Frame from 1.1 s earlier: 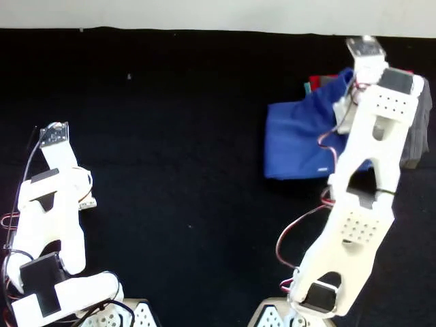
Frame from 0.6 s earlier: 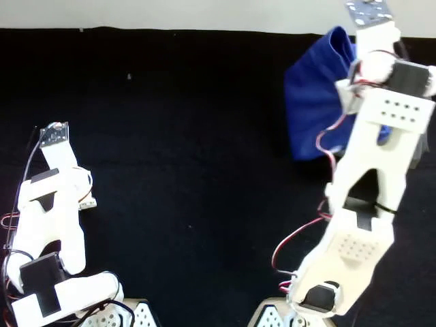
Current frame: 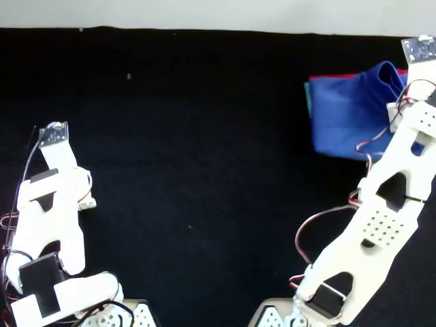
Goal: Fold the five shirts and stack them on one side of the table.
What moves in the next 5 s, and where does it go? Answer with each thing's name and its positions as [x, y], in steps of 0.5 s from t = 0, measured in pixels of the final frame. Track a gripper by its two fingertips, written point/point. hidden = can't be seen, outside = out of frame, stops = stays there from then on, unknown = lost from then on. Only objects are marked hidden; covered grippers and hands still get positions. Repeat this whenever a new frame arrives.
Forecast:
left gripper: [77, 196]/[71, 198] [77, 196]/[71, 198] [77, 196]/[71, 198] [77, 196]/[71, 198] [77, 196]/[71, 198] [77, 196]/[71, 198] [79, 188]/[73, 190] [92, 218]/[86, 219] [109, 240]/[103, 240] [114, 252]/[108, 253] [114, 254]/[108, 256]
right gripper: [400, 100]/[405, 102] [399, 105]/[406, 106] [399, 110]/[406, 111] [400, 113]/[410, 116] [409, 112]/[428, 122] [406, 104]/[432, 118] [358, 146]/[388, 149] [322, 212]/[345, 212] [306, 243]/[322, 245] [304, 252]/[312, 254] [304, 253]/[310, 255]

